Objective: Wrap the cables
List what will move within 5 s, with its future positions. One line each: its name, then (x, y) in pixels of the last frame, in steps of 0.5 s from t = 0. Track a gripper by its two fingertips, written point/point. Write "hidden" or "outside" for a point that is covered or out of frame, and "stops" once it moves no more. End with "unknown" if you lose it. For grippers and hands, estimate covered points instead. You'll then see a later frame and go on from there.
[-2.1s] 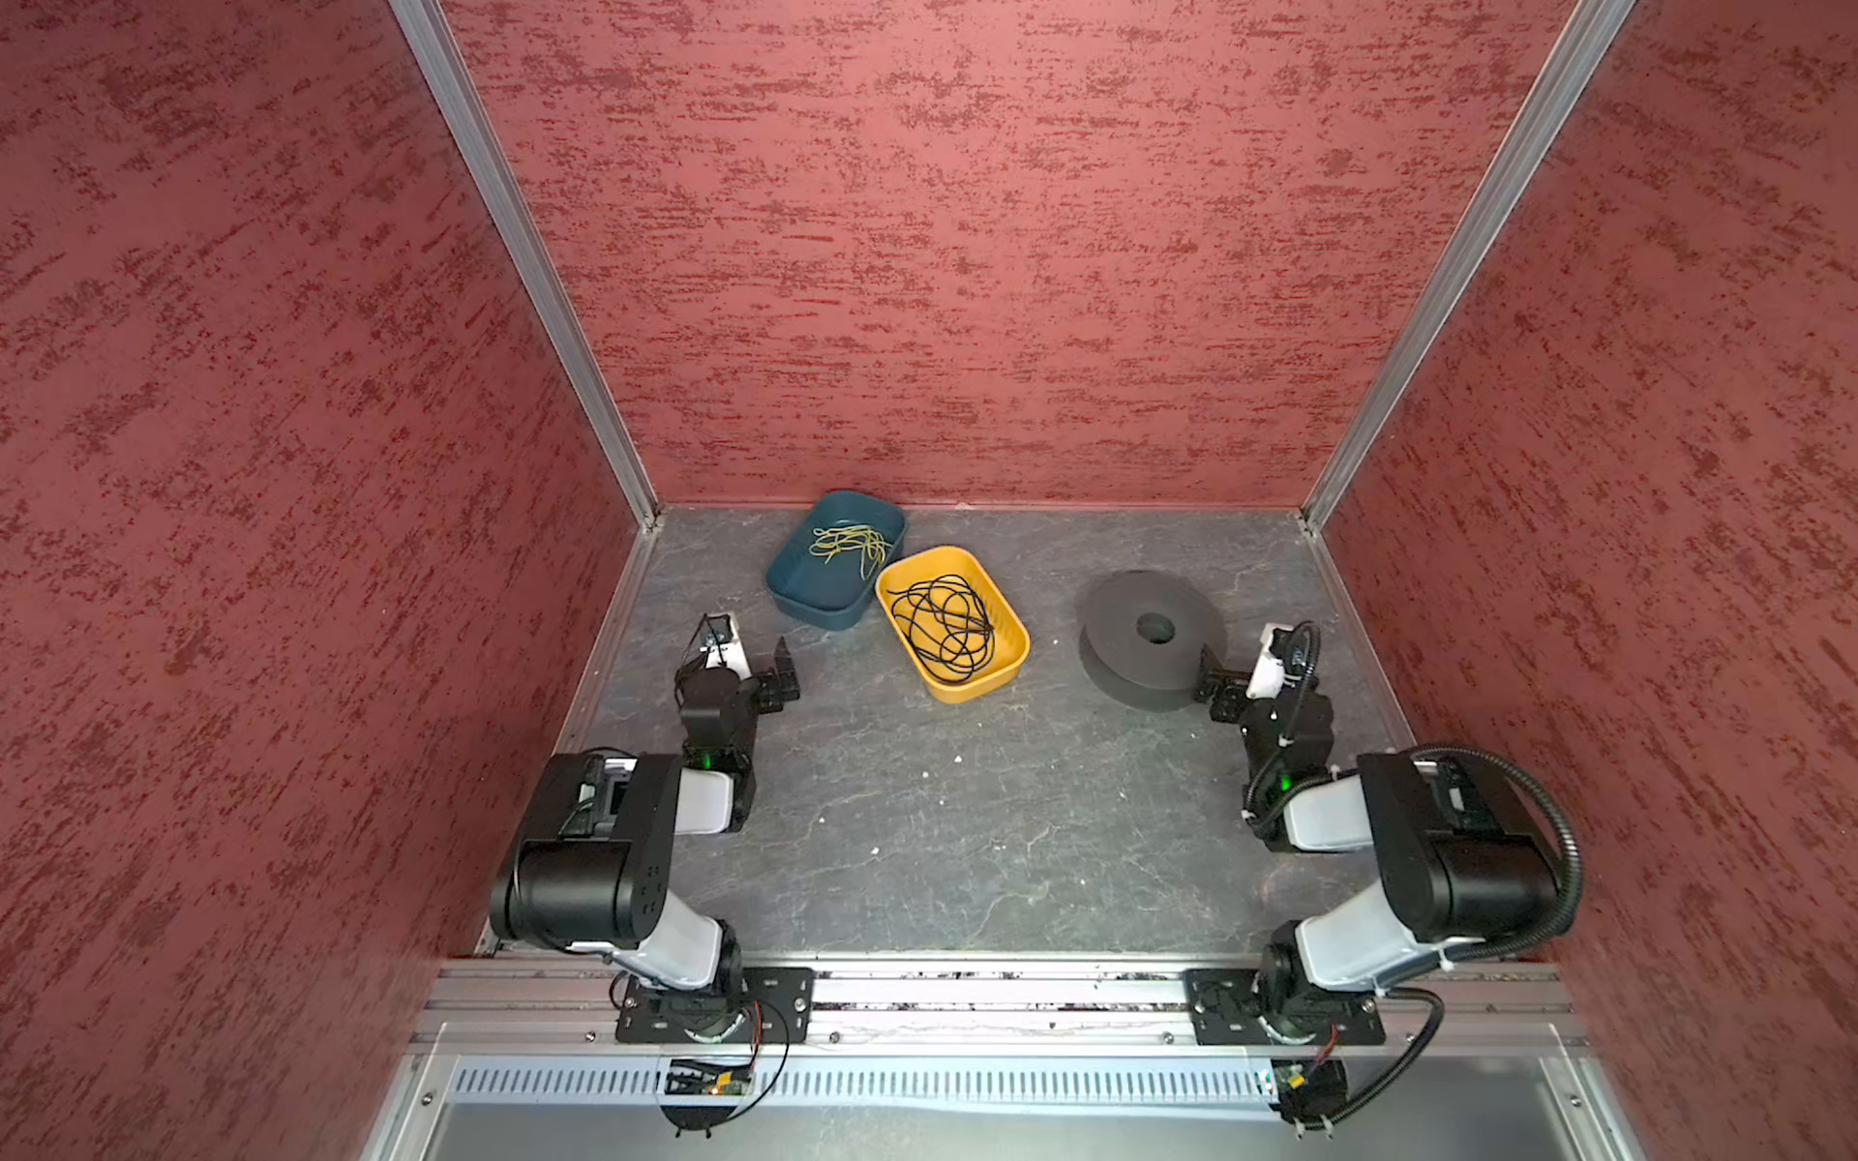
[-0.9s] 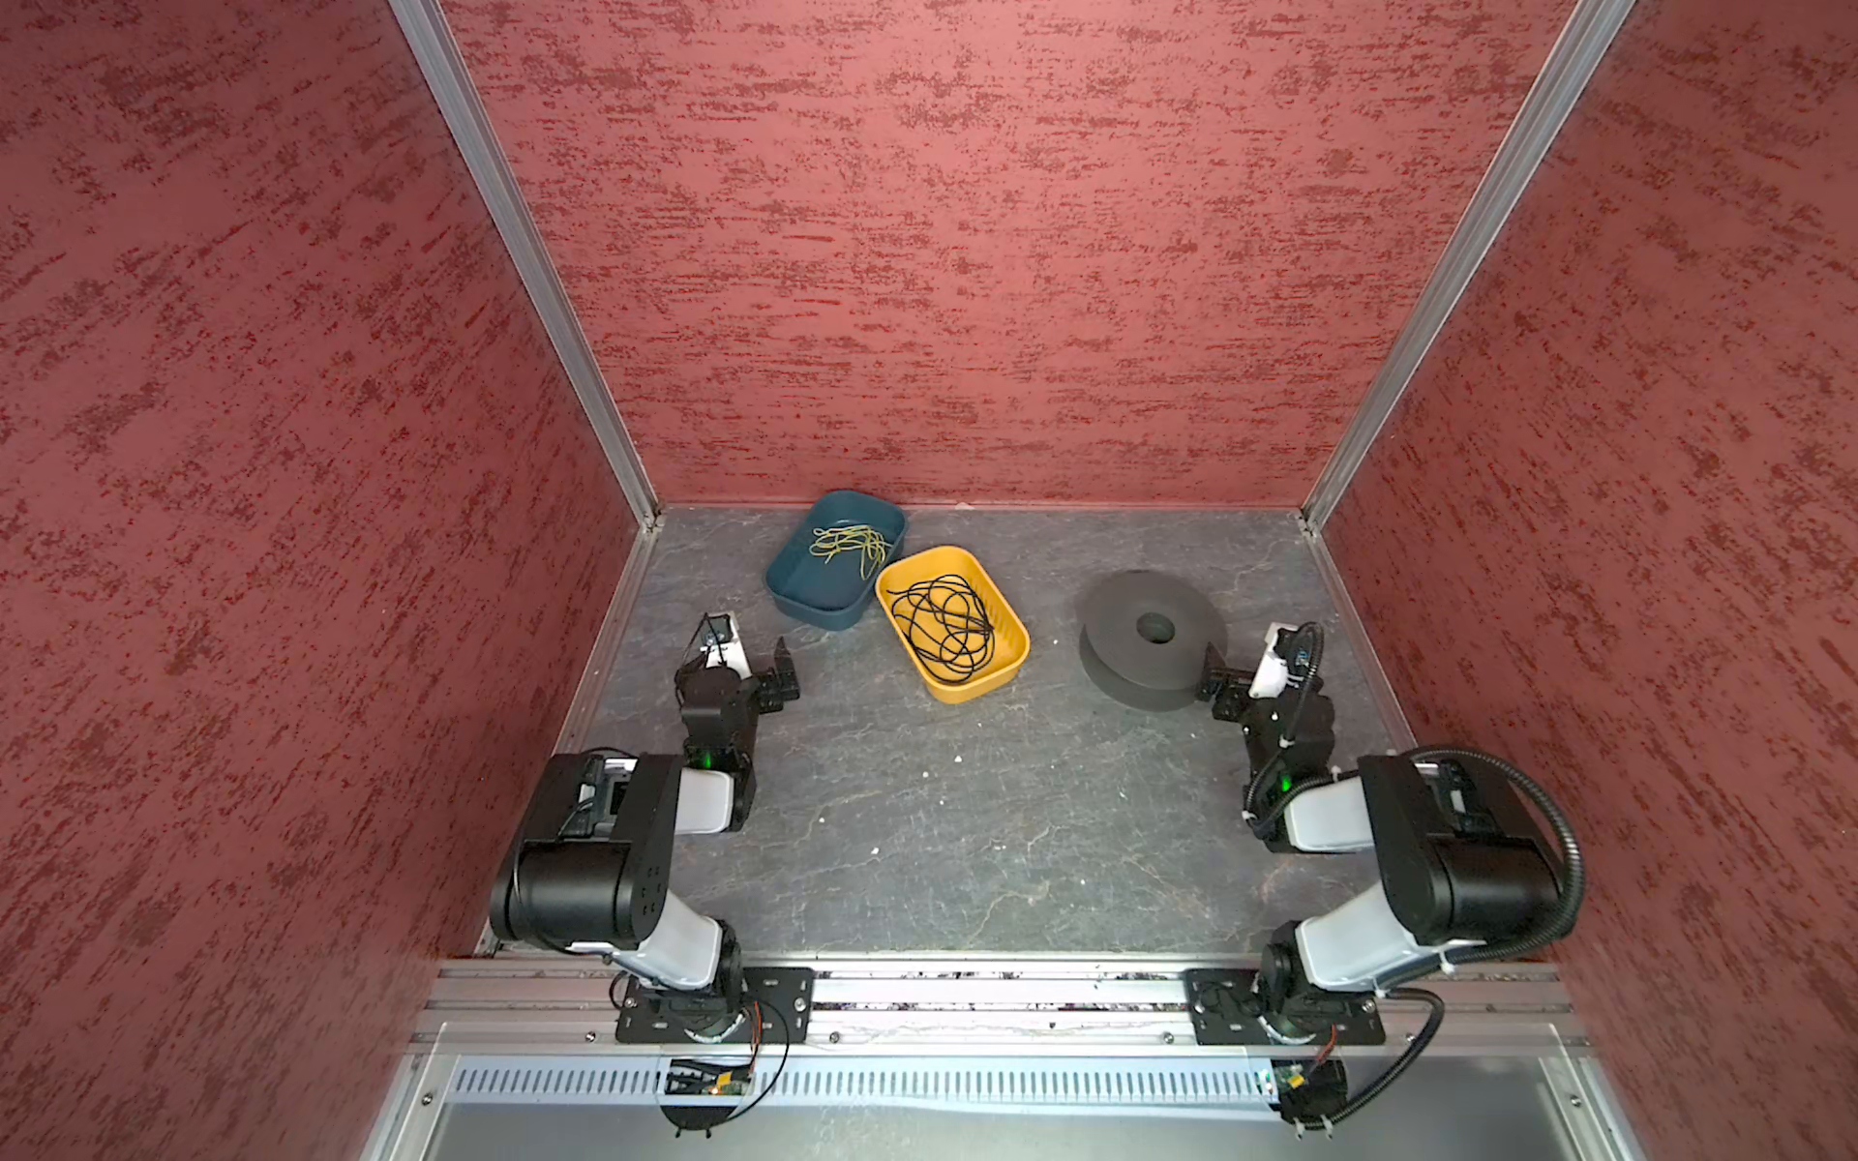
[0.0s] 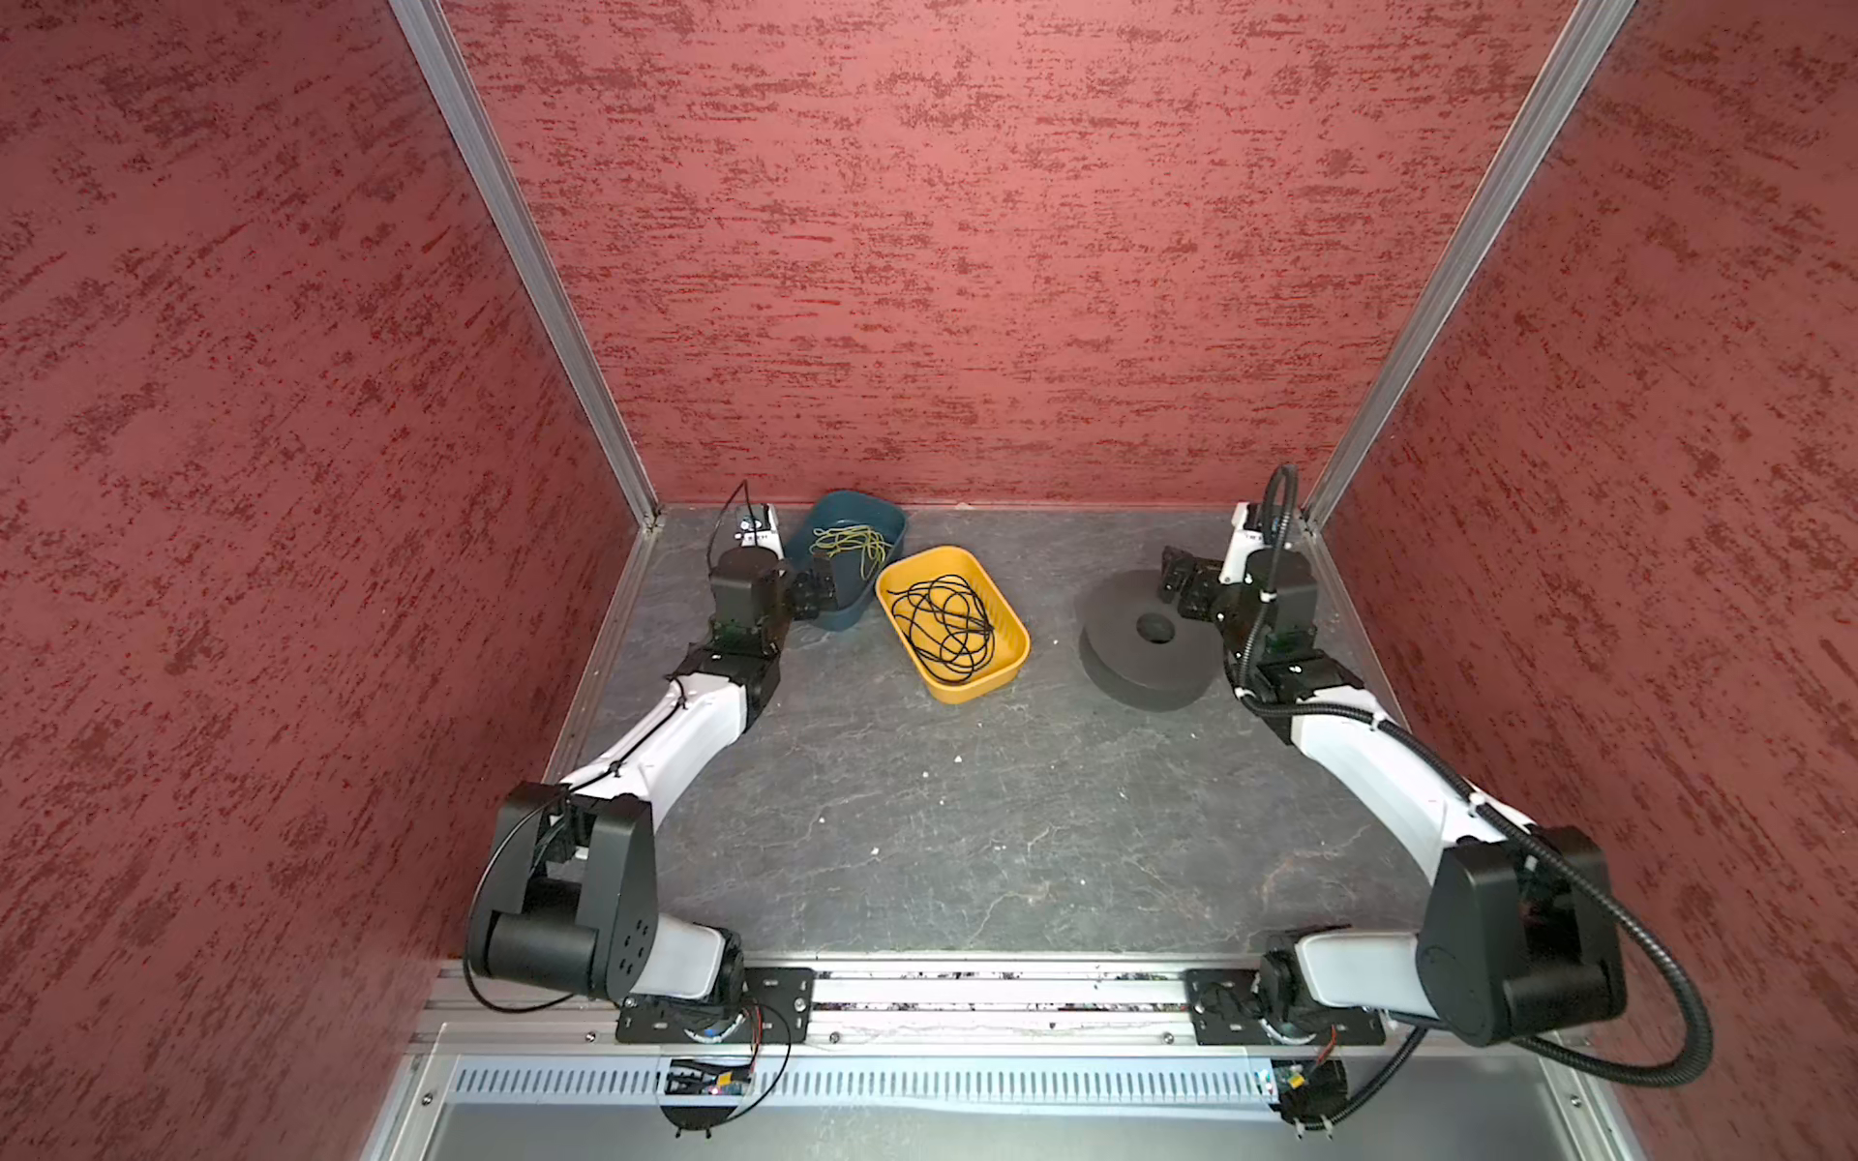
black cable: (946, 627) (946, 627) (946, 627) (947, 628) (949, 629) (967, 619) (996, 601) (1000, 578) (986, 576) (972, 648) (993, 713)
yellow plastic tray: (952, 624) (952, 624) (952, 624) (952, 624) (952, 624) (969, 612) (996, 592) stops
robot's left gripper: (755, 562)/(824, 556) (814, 617)/(868, 601) (819, 640)/(872, 621) (784, 662)/(840, 640) (791, 682)/(845, 657) (801, 685)/(853, 661) (812, 684)/(864, 662) (812, 683)/(864, 661) (798, 677)/(851, 655) (775, 671)/(820, 648) (830, 713)/(868, 695)
robot's right gripper: (1164, 551)/(1233, 562) (1052, 555)/(1121, 552) (955, 601)/(1014, 580) (932, 621)/(985, 595) (930, 660)/(976, 632) (945, 612)/(956, 608) (987, 581)/(990, 581) (986, 521)/(989, 520) (974, 489)/(977, 488) (948, 579)/(950, 577) (968, 650)/(971, 648)

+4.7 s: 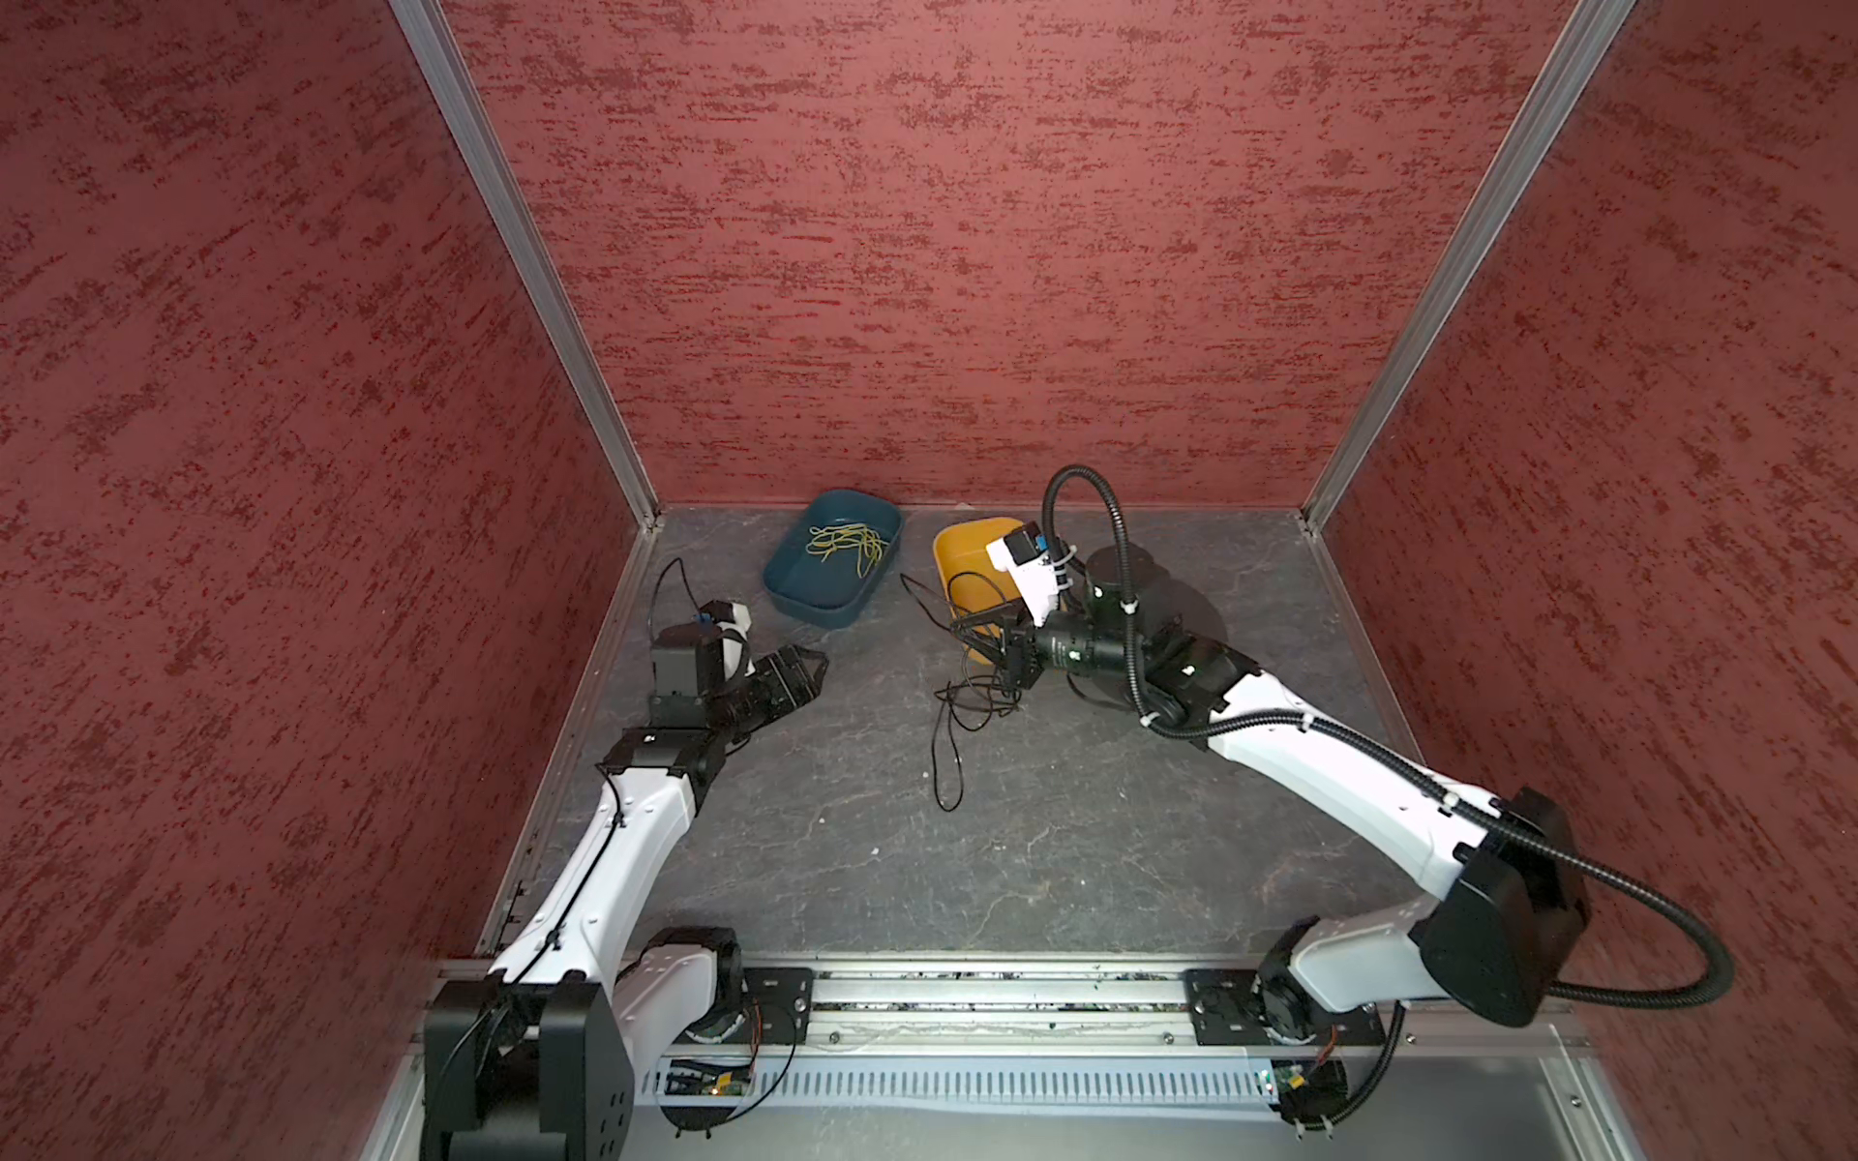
black cable: (972, 694) (1006, 725) (1039, 750) (1048, 757) (1048, 759) (1045, 763) stops
robot's left gripper: (785, 683)/(826, 661) (856, 733)/(893, 719) (903, 724)/(935, 719) (928, 710)/(961, 712) (960, 702)/(973, 706) (939, 690)/(939, 690) (901, 638)/(908, 639) (925, 707)/(946, 709) (953, 711)/(970, 715) (952, 710)/(966, 714) (957, 708)/(957, 708)
robot's right gripper: (953, 628)/(955, 626) (992, 666)/(995, 665) (1055, 720)/(1085, 711) (1061, 712)/(1122, 701) (1060, 725)/(1119, 715) (1063, 731)/(1121, 719) (1035, 721)/(1089, 705) (1019, 729)/(1066, 713) (1030, 738)/(1076, 723) stops

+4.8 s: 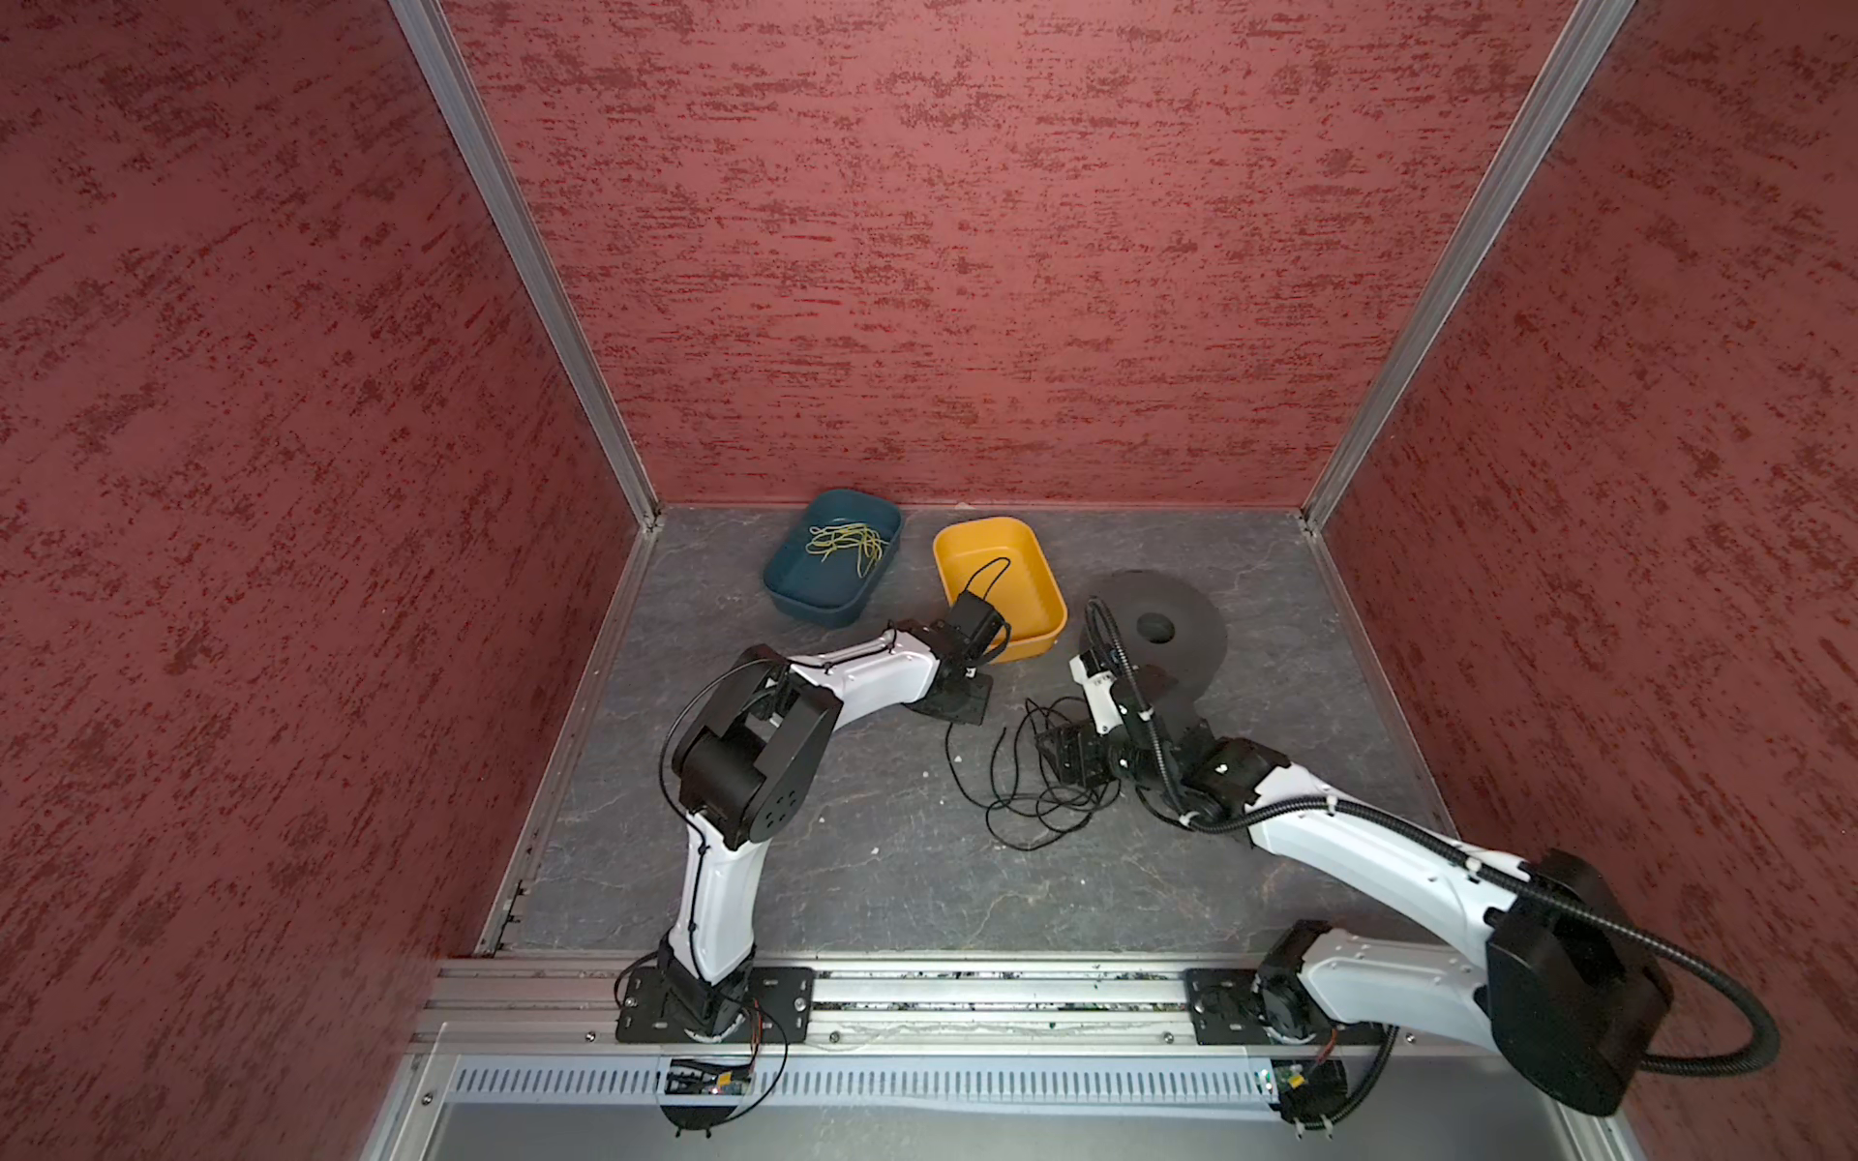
robot's left gripper: (958, 708)/(962, 709) (943, 707)/(943, 707) (931, 661)/(931, 661) (918, 647)/(918, 647) (874, 662)/(917, 660) (909, 672)/(937, 664) (924, 657)/(924, 657) (887, 573)/(887, 573) (857, 559)/(857, 559) stops
robot's right gripper: (1037, 742)/(1084, 729) (1034, 749)/(1080, 735) (969, 736)/(1007, 712) (909, 734)/(920, 724) (915, 713)/(917, 711) (915, 711)/(916, 710) (909, 716)/(932, 698) (954, 732)/(983, 712) (967, 793)/(992, 780) (972, 788)/(991, 780) (978, 772)/(987, 767)

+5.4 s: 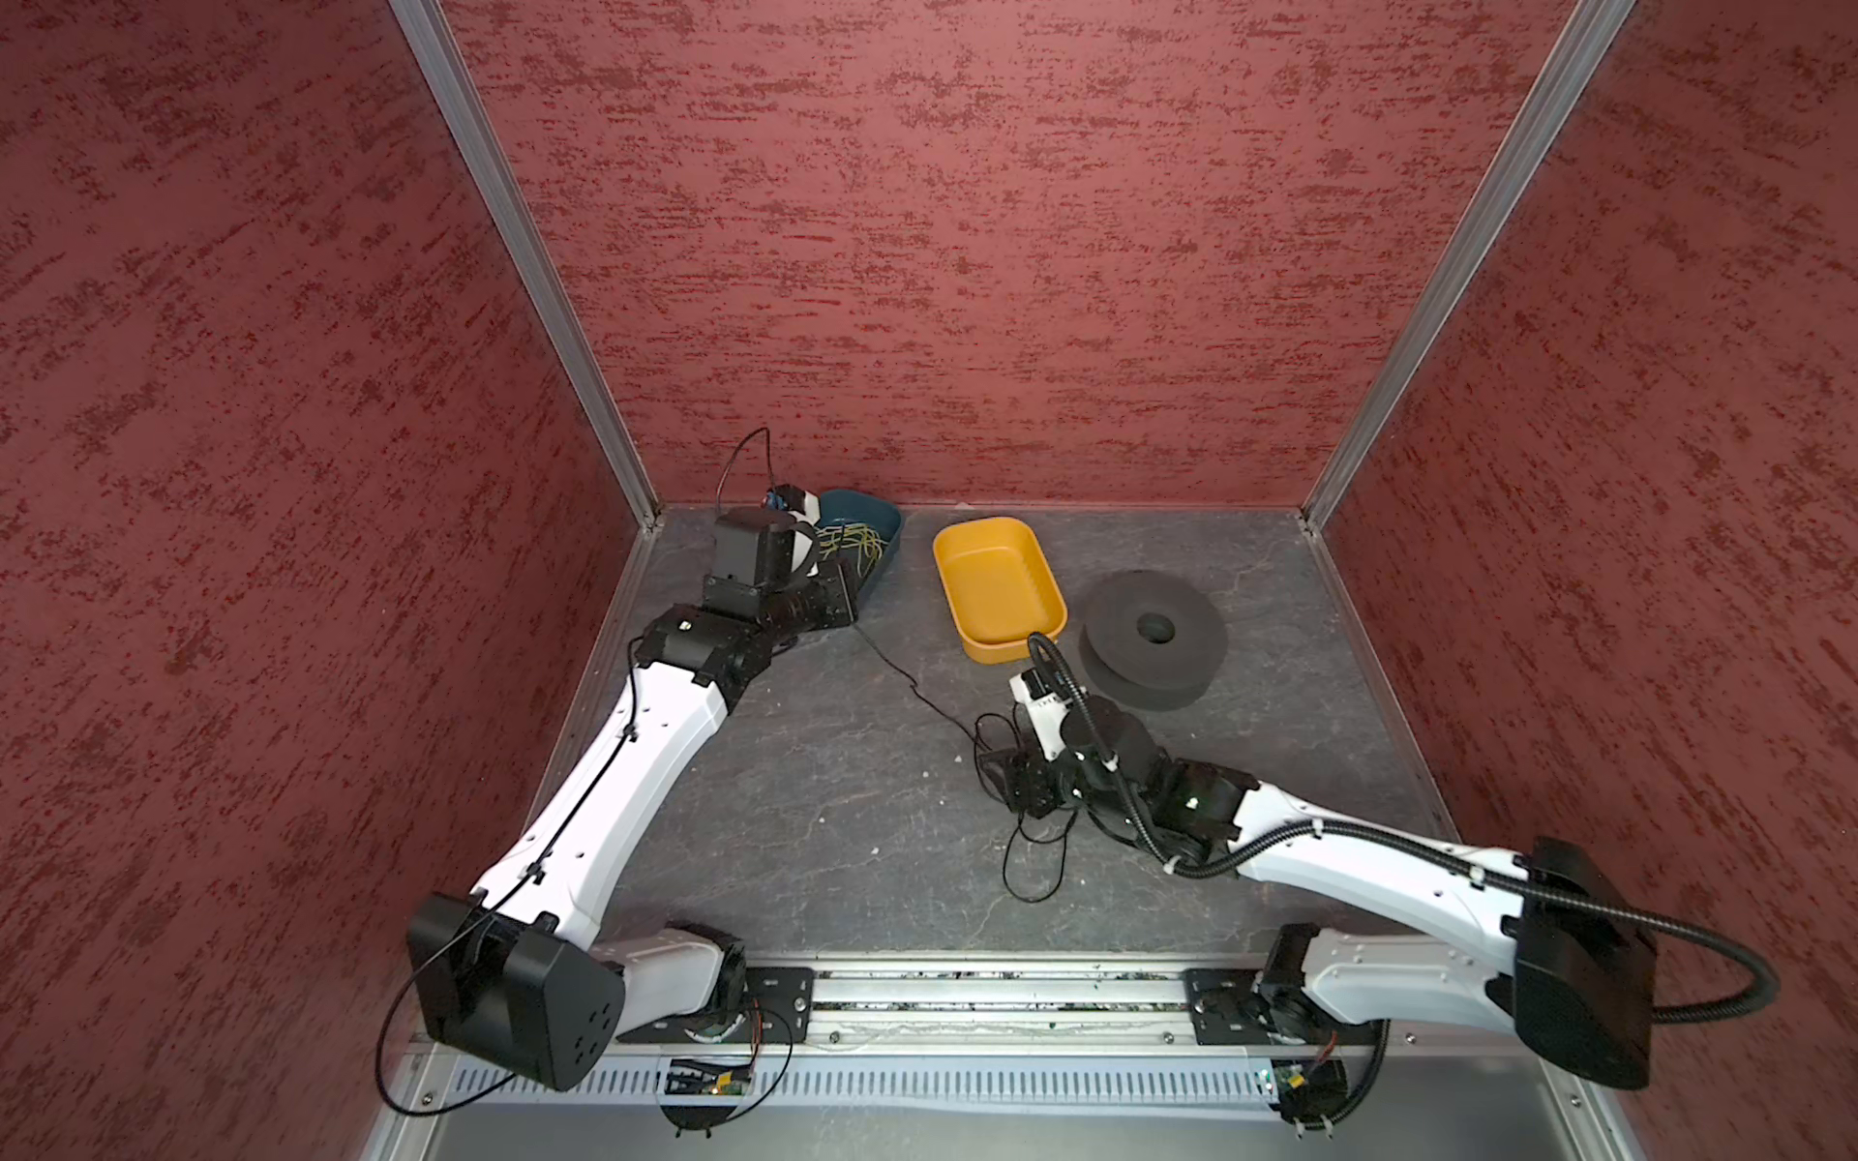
black cable: (1028, 766) (1028, 766) (1028, 766) (1036, 704) (1084, 665) (1099, 748) (1106, 761) stops
robot's left gripper: (852, 580)/(852, 580) (850, 596)/(850, 596) (850, 600)/(850, 600) (803, 529)/(803, 529) (638, 506)/(638, 506) (628, 541)/(628, 541) (722, 602)/(722, 602) (788, 628)/(788, 628) (825, 664)/(825, 664) (837, 659)/(837, 659) (841, 664)/(841, 664)
robot's right gripper: (982, 761)/(1024, 739) (1087, 780)/(1130, 784) (1084, 760)/(1099, 763) (1157, 637)/(1160, 637) (1400, 588)/(1404, 589) (1404, 629)/(1407, 631) (1312, 640)/(1395, 682) (1221, 653)/(1274, 686) (1202, 653)/(1235, 686) (1184, 642)/(1196, 668) (1178, 644)/(1179, 650)

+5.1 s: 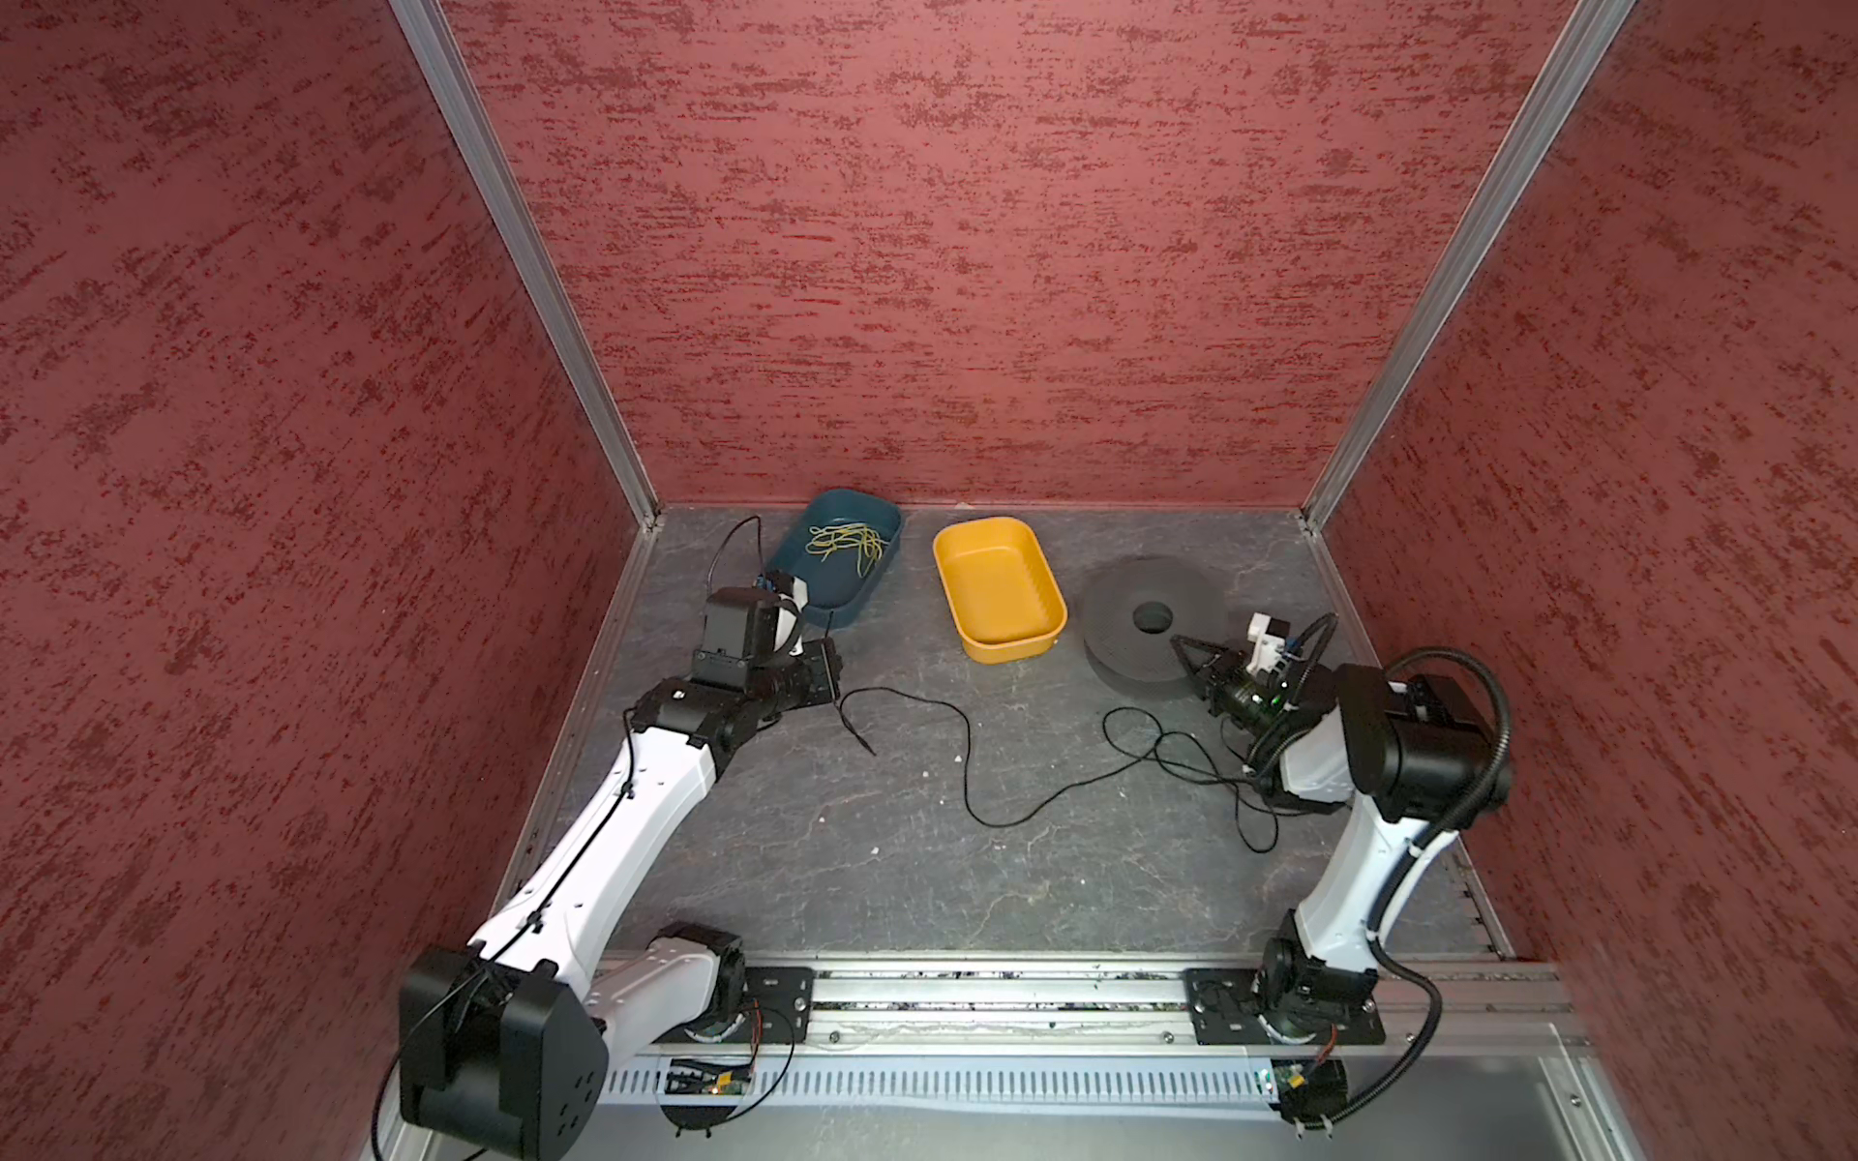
yellow plastic tray: (999, 589) (999, 589) (988, 587) (977, 585) (966, 583) stops
grey cable spool: (1153, 627) (1167, 601) (1113, 594) (1074, 588) (1058, 584) (1042, 580) (1042, 580) (1042, 580) (1043, 588) (1045, 595) (1045, 609)
robot's left gripper: (841, 664)/(841, 664) (843, 660)/(843, 660) (859, 641)/(859, 641) (870, 646)/(870, 646) (874, 643)/(874, 643) (891, 636)/(891, 636) (914, 596)/(914, 596) (944, 561)/(944, 561) (945, 564)/(945, 564) (943, 567)/(945, 566) (916, 555)/(962, 543)
robot's right gripper: (1180, 636)/(1180, 638) (1168, 608)/(1170, 609) (1099, 609)/(1102, 610) (1033, 601)/(1036, 601) (1008, 605)/(1031, 605) (997, 593)/(1040, 594) (1001, 636)/(1055, 622) (956, 681)/(995, 656) (957, 651)/(991, 639) (972, 645)/(975, 644) (1051, 650)/(1054, 649)

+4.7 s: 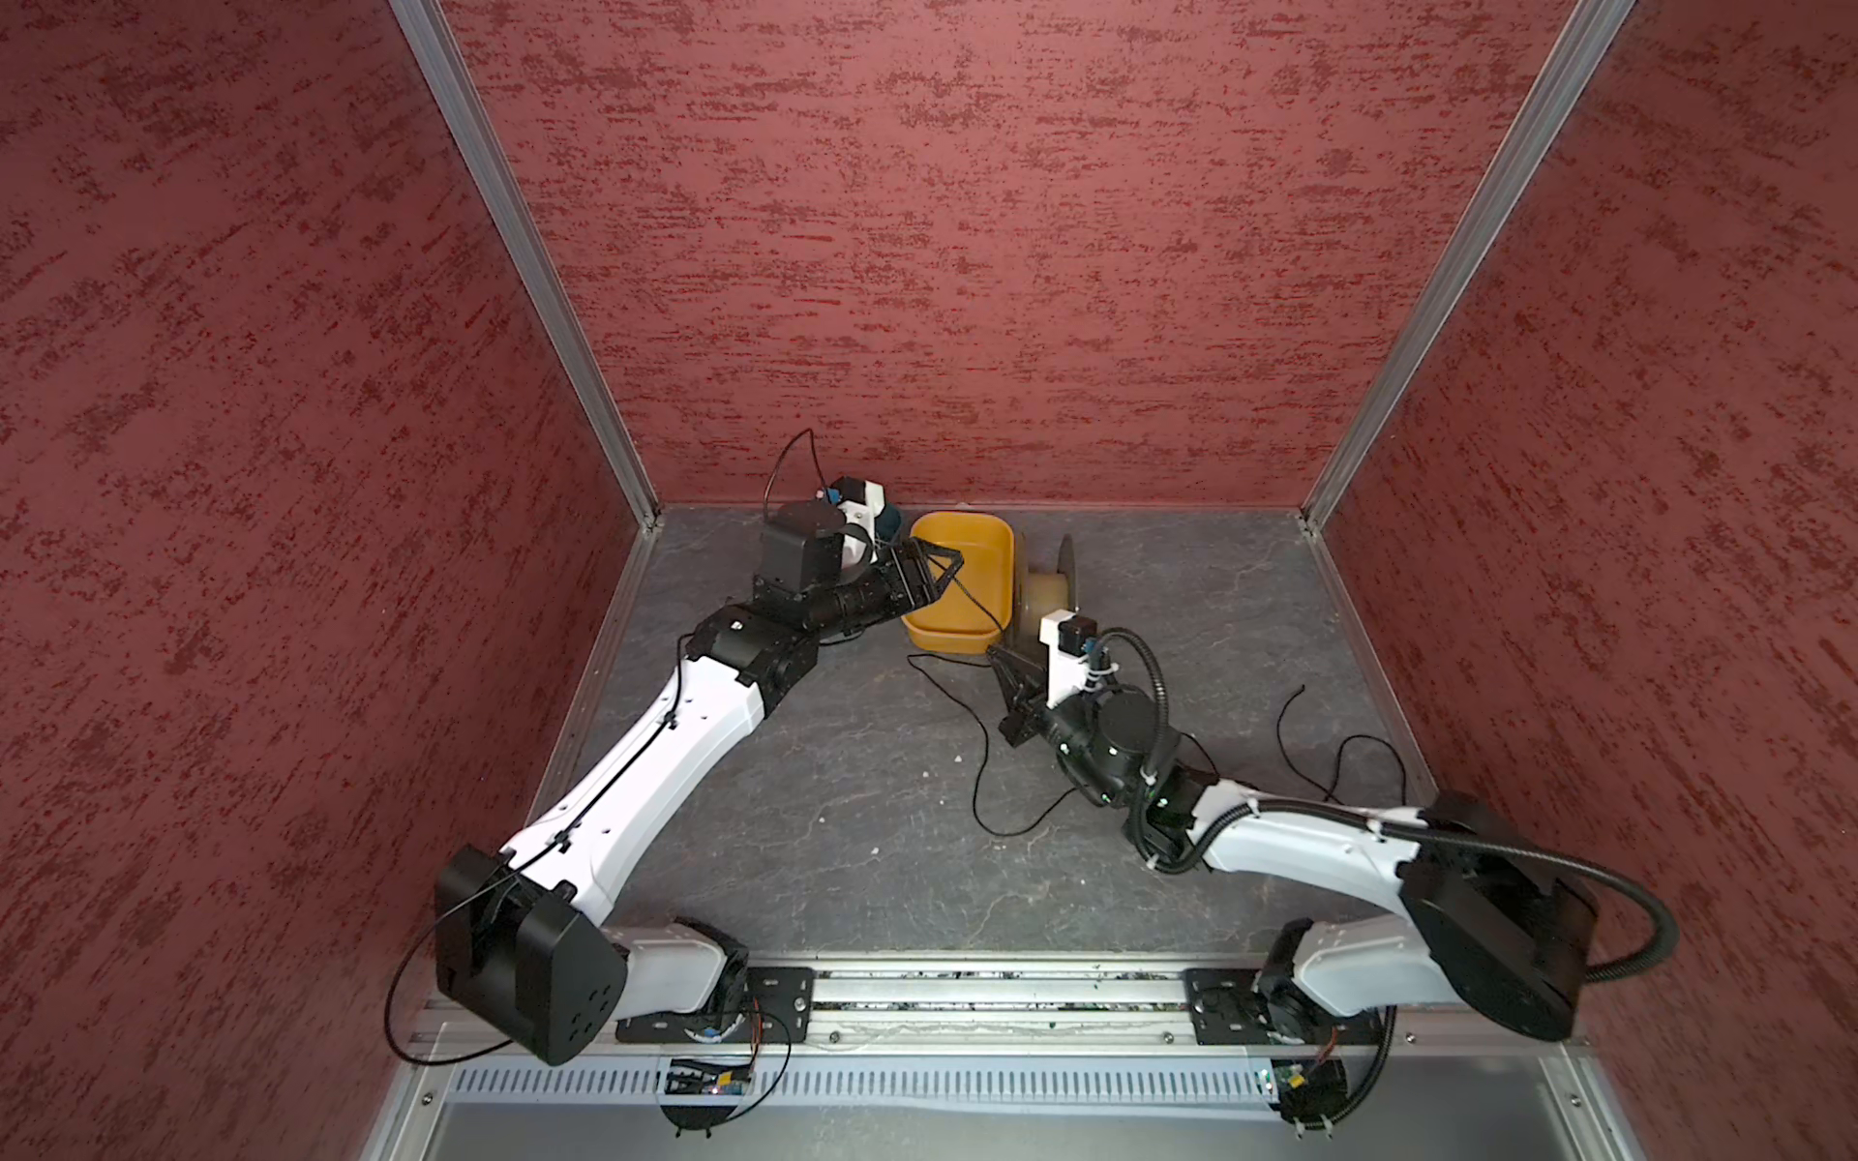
black cable: (1135, 755) (1148, 756) (1162, 759) (1179, 765) (1177, 759) (1166, 756) stops
grey cable spool: (1045, 598) (1045, 616) (1045, 631) (1045, 637) (1041, 644) (1003, 653) (970, 662) stops
robot's left gripper: (927, 575)/(961, 560) (941, 565)/(982, 559) (1019, 628)/(1052, 628) (1021, 634)/(1037, 636) (1013, 632)/(1014, 632) (957, 644)/(957, 644) (938, 632)/(962, 643) (937, 588)/(982, 613) (998, 537)/(1035, 579) (1067, 534)/(1089, 578) (1092, 541)/(1097, 552)
robot's right gripper: (990, 650)/(993, 648) (1098, 667)/(1100, 666) (1177, 682)/(1179, 682) (1211, 657)/(1214, 658) (1194, 640)/(1197, 640) (1137, 633)/(1139, 633) (1118, 632)/(1120, 631) (1118, 619)/(1120, 619) stops

